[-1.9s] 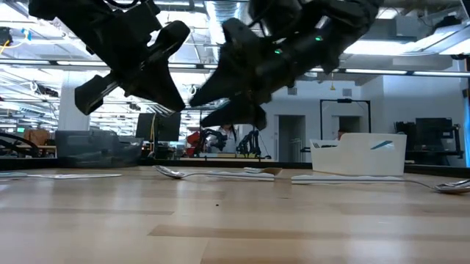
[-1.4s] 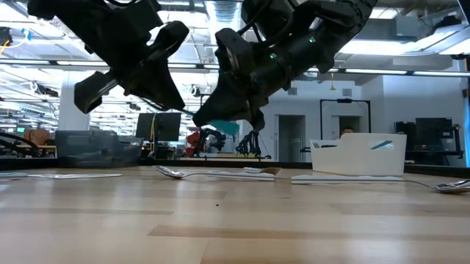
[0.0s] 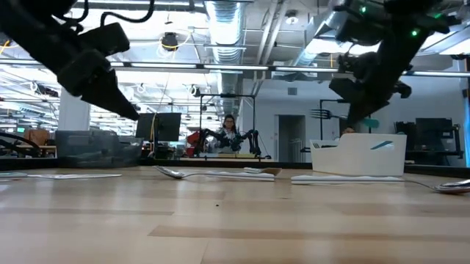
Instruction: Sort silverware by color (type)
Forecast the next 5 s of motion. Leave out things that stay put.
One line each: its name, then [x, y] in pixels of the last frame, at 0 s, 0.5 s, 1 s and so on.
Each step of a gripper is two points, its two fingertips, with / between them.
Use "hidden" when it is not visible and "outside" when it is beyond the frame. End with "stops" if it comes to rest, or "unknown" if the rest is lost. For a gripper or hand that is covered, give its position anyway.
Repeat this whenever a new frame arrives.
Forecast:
knife with white handle: [56, 176] [56, 176] [56, 176] [51, 160] [43, 134] [38, 119] hidden hidden hidden hidden hidden
robot's left gripper: [140, 117]/[140, 117] [117, 140]/[122, 137] [60, 158]/[63, 156] outside [26, 176]/[26, 176] [126, 81]/[126, 81] [29, 13]/[28, 11] outside outside outside [143, 54]/[141, 56]
robot's right gripper: [347, 122]/[348, 122] [358, 133]/[362, 132] [351, 135]/[366, 132] [348, 130]/[362, 127] [338, 126]/[353, 124] [303, 100]/[316, 106] [292, 73]/[301, 85] [295, 75]/[304, 87] [296, 74]/[305, 87] [302, 86]/[310, 100] [274, 133]/[287, 139]

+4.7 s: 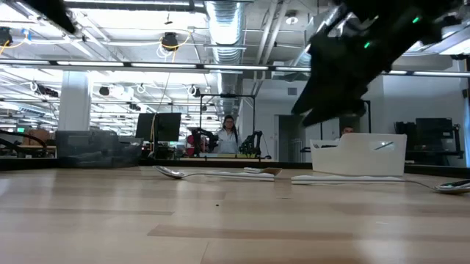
fork with white handle: [214, 175] [214, 175] [214, 175] [214, 175] [213, 174] [204, 166] [168, 135] [137, 120] [117, 132] [104, 144] hidden
translucent gray bin: [98, 150] [98, 150] [98, 150] [98, 150] [98, 150] [98, 150] [98, 150] [98, 150] [98, 150] [101, 149] [112, 149]
robot's left gripper: [66, 29]/[60, 24] [176, 75]/[172, 74] [205, 119]/[203, 120] [202, 144]/[198, 145] [198, 178]/[196, 180] [196, 168]/[196, 168] [167, 107]/[167, 107] [141, 122]/[141, 122] [118, 131]/[118, 131] [102, 139]/[108, 142] [147, 134]/[151, 133]
robot's right gripper: [295, 108]/[305, 119] [276, 138]/[287, 141] [283, 130]/[292, 133] [284, 119]/[293, 123] [278, 115]/[288, 120] [281, 114]/[290, 118] [288, 117]/[296, 119] [290, 124]/[299, 124] [288, 128]/[297, 128] [292, 131]/[300, 130] [323, 157]/[329, 155]

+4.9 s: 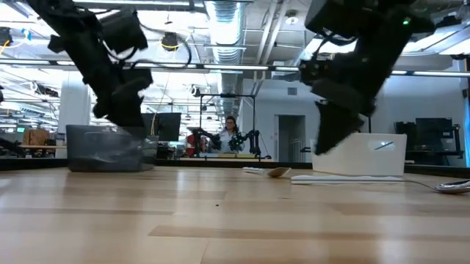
translucent gray bin: [111, 149] [117, 149] [117, 149] [116, 150] [104, 150] [98, 150] stops
robot's left gripper: [139, 140]/[143, 139] [138, 131]/[142, 133] [186, 101]/[187, 97] [163, 146]/[167, 148] [125, 147]/[130, 150] [131, 116]/[136, 116] [152, 58]/[155, 53] [152, 80]/[153, 76] [152, 91]/[153, 89] [155, 92]/[156, 90] [157, 95]/[158, 94]
robot's right gripper: [312, 151]/[319, 149] [342, 162]/[347, 160] [320, 149]/[326, 148] [315, 143]/[322, 141] [319, 143]/[325, 141] [321, 145]/[327, 142] [357, 147]/[363, 146] [387, 161]/[391, 160] [377, 180]/[381, 177] [370, 167]/[373, 166] [392, 193]/[389, 186]

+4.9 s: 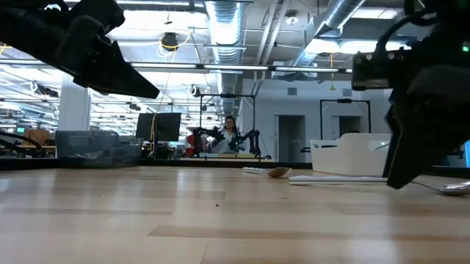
spoon with white handle: [381, 183] [375, 183] [369, 184] [361, 177] [325, 144] [288, 110] [259, 77] [253, 69] [253, 70] [180, 83] [131, 107]
robot's left gripper: [157, 95]/[158, 94] [157, 96]/[160, 95] [179, 79]/[182, 75] [180, 84]/[183, 80] [180, 86]/[183, 81] [178, 76]/[185, 70] [203, 57]/[210, 44] [222, 31]/[226, 19] [224, 33]/[225, 32] [187, 54]/[188, 54] [136, 80]/[137, 81]
robot's right gripper: [391, 184]/[388, 179] [361, 187]/[358, 184] [295, 125]/[295, 125] [337, 163]/[337, 163] [379, 194]/[378, 193] [291, 137]/[292, 137] [258, 79]/[259, 78] [251, 73]/[253, 72] [251, 72]/[253, 71] [247, 66]/[259, 64] [245, 68]/[258, 67]

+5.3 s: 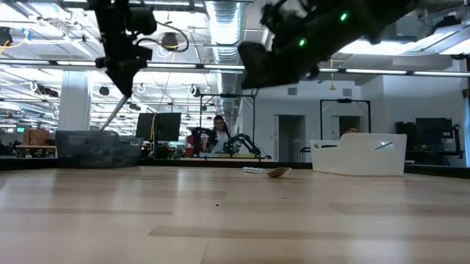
spoon with white handle: [107, 123] [115, 149] stops
spoon with white handle: [268, 172] [268, 172] [268, 172] [259, 131] [245, 71] [220, 66] [175, 84] [129, 102] hidden hidden hidden
robot's left gripper: [127, 97]/[129, 98] [118, 112]/[124, 117] [151, 77]/[158, 78] [187, 74]/[192, 71] [207, 44]/[210, 31] [221, 47]/[225, 34] [221, 40]/[221, 39] [155, 80]/[156, 80] [122, 119]/[124, 119] [135, 96]/[139, 97] [119, 12]/[115, 3]
robot's right gripper: [243, 84]/[256, 83] [251, 132]/[263, 134] [256, 170]/[268, 169] [249, 143]/[251, 143] [247, 74]/[249, 74] [234, 56]/[235, 56] [232, 60]/[235, 59] [217, 56]/[225, 55] [225, 62]/[231, 63] [280, 51]/[281, 56] outside

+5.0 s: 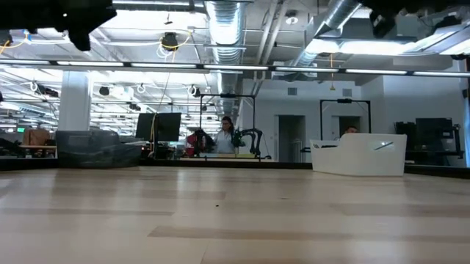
robot's left gripper: [119, 12]/[115, 3] [111, 5]/[108, 1] [115, 22]/[113, 20] [120, 36]/[118, 34] [120, 37]/[117, 35] [121, 40]/[119, 38] [115, 40]/[113, 37] [123, 67]/[121, 65] stops
robot's right gripper: outside [380, 9]/[378, 12] [389, 34]/[388, 35] [390, 45]/[388, 47] [387, 50]/[386, 51] [385, 46]/[383, 47] [387, 49]/[385, 51] [387, 56]/[386, 57] [381, 69]/[380, 70] [389, 67]/[387, 68] [385, 57]/[383, 58]

